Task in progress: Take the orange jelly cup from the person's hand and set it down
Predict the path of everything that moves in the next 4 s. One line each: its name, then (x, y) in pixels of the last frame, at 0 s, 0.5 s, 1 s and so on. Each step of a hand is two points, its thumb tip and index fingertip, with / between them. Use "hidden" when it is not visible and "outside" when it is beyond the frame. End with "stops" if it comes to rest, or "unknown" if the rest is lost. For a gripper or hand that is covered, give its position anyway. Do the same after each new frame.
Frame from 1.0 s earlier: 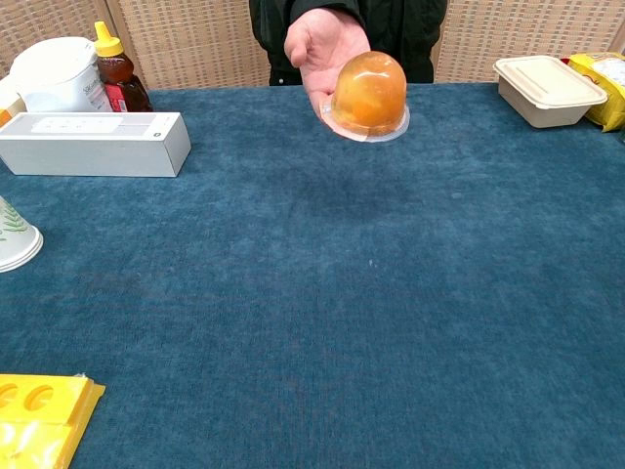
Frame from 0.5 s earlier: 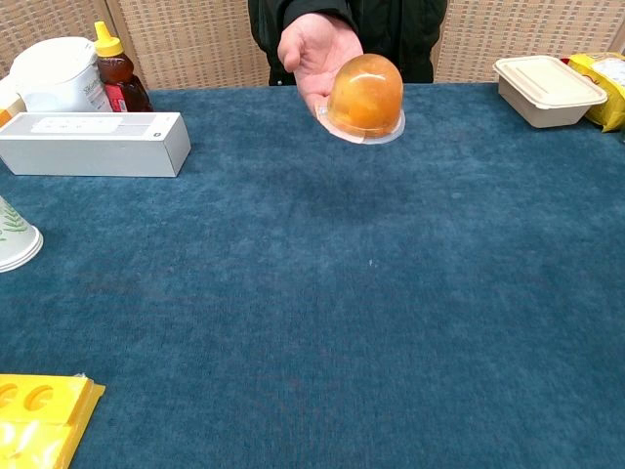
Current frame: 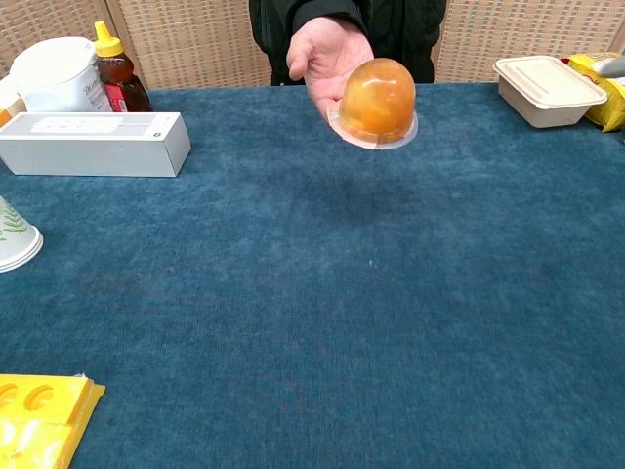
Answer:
orange jelly cup: (376, 105) (380, 102) (388, 89) (404, 72) (503, 66) (517, 181) (501, 214) (498, 221) (498, 221)
human hand: (296, 75)/(352, 140) (284, 76)/(357, 138) (281, 68)/(369, 128) (280, 63)/(372, 113) (268, 58)/(357, 110) (235, 47)/(322, 101) (216, 41)/(302, 95) (215, 43)/(300, 97) (215, 47)/(298, 100)
five-fingered robot hand: (599, 69)/(586, 0) (445, 106)/(399, 4) (399, 122)/(353, 40) (400, 107)/(373, 46) (500, 103)/(459, 44) (521, 210)/(485, 149) (514, 218)/(468, 143) (582, 202)/(528, 104) outside

